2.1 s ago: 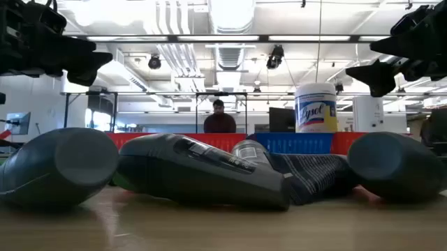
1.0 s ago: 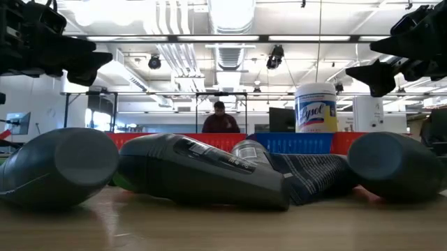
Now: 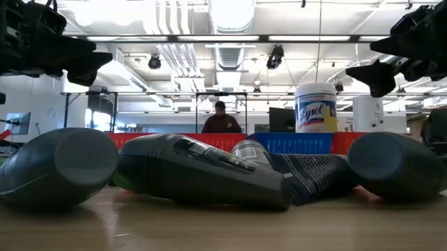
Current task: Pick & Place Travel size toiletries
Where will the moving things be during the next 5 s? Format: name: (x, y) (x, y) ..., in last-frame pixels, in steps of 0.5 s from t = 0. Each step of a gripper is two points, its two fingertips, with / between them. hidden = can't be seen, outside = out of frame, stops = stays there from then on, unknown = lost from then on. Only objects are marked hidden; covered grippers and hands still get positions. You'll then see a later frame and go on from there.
robot's right gripper: (369, 49)/(346, 73) (358, 40)/(354, 84) (350, 30)/(343, 70) (356, 27)/(362, 72) outside/(442, 104) outside outside outside outside outside outside

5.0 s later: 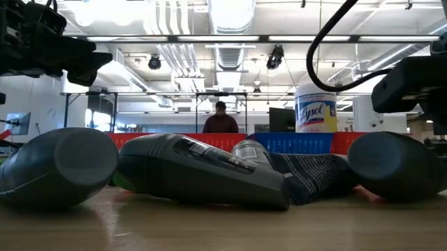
dark disposable razor: hidden hidden hidden (406, 92) (362, 99) hidden hidden hidden hidden hidden hidden
robot's right gripper: outside outside outside (403, 87)/(407, 88) (352, 100)/(355, 101) (350, 141)/(353, 142) (340, 144)/(351, 147) (350, 83)/(350, 102) (424, 86)/(376, 105) outside/(367, 137) outside/(371, 187)

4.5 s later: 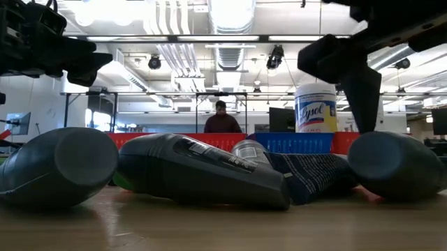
dark grey bottle: (397, 167) (404, 166) (392, 127) (336, 85) (290, 109) hidden hidden hidden hidden hidden hidden
robot's left gripper: (109, 64)/(93, 55) (109, 64)/(93, 55) (109, 64)/(93, 55) (109, 64)/(93, 55) (109, 64)/(94, 56) (109, 63)/(94, 54) (108, 44)/(97, 17) (111, 49)/(103, 23) (111, 49)/(103, 23) (104, 83)/(102, 57) (104, 89)/(96, 72)
robot's right gripper: outside/(367, 137) outside/(371, 187) outside/(397, 164) (281, 81)/(297, 91) (267, 126)/(291, 132) (260, 125)/(291, 133) (258, 113)/(290, 125) (260, 106)/(297, 121) (262, 99)/(301, 115) (259, 99)/(301, 116) (244, 84)/(283, 103)

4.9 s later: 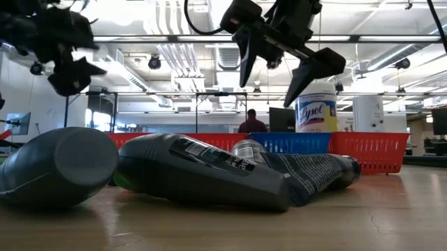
dark disposable razor: hidden hidden hidden hidden hidden (96, 105) (143, 66) (176, 36) (192, 18) (198, 9) (197, 17)
robot's left gripper: (104, 82)/(99, 62) (94, 111)/(72, 103) (75, 129)/(50, 129) (74, 164)/(53, 168) (60, 178)/(50, 180) (88, 110)/(84, 109) (133, 74)/(130, 74) (168, 44)/(166, 44) (187, 32)/(185, 33) (193, 21)/(191, 22) (190, 27)/(188, 28)
robot's right gripper: (244, 86)/(285, 106) (267, 90)/(302, 102) (266, 86)/(302, 100) (267, 86)/(301, 99) (269, 87)/(298, 98) (255, 67)/(278, 83) outside/(225, 33) outside/(216, 25) outside/(216, 19) outside/(217, 12) (209, 4)/(211, 9)

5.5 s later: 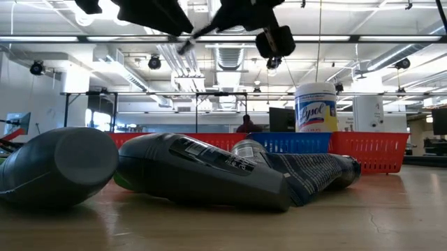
green bottle with orange cap: hidden hidden hidden hidden hidden hidden hidden hidden hidden (85, 168) (84, 143)
robot's left gripper: (191, 29)/(181, 32) (163, 46)/(156, 48) (144, 65)/(142, 59) (131, 68)/(126, 62) (81, 114)/(48, 107) (84, 156)/(46, 157) (95, 139)/(60, 138) (68, 167)/(17, 170) (88, 167)/(47, 175) (88, 170)/(49, 180) (82, 142)/(55, 144)
robot's right gripper: (216, 25)/(218, 30) (326, 75)/(329, 76) (346, 126)/(350, 125) (338, 139)/(357, 139) (313, 100)/(338, 105) (316, 95)/(347, 100) (318, 96)/(347, 100) (318, 96)/(348, 100) (319, 96)/(347, 100) (316, 96)/(346, 100) (315, 96)/(342, 99)

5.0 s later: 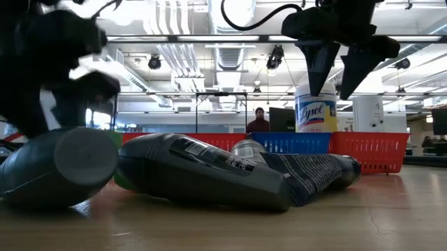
green bottle with orange cap: (84, 143) (119, 114) hidden hidden hidden hidden hidden hidden hidden hidden hidden
small green bottle: hidden hidden hidden hidden hidden hidden (46, 100) (131, 86) (143, 122) hidden hidden
dark grey bottle: (57, 168) (57, 168) (57, 168) (57, 168) (53, 168) (48, 168) (43, 167) (36, 167) stops
robot's left gripper: (82, 142)/(55, 144) (122, 95)/(132, 82) (130, 137)/(147, 126) (124, 95)/(128, 61) (43, 117)/outside (14, 183)/outside outside (131, 95)/(143, 85) (138, 125)/(158, 114) (148, 97)/(157, 76) (99, 99)/(39, 85)
robot's right gripper: (315, 96)/(342, 99) (309, 91)/(336, 96) (300, 66)/(323, 73) (303, 63)/(321, 69) (304, 65)/(319, 69) (303, 65)/(321, 71) (305, 66)/(324, 71) (305, 69)/(321, 72) (308, 71)/(323, 73) (317, 71)/(328, 76) (329, 77)/(337, 82)

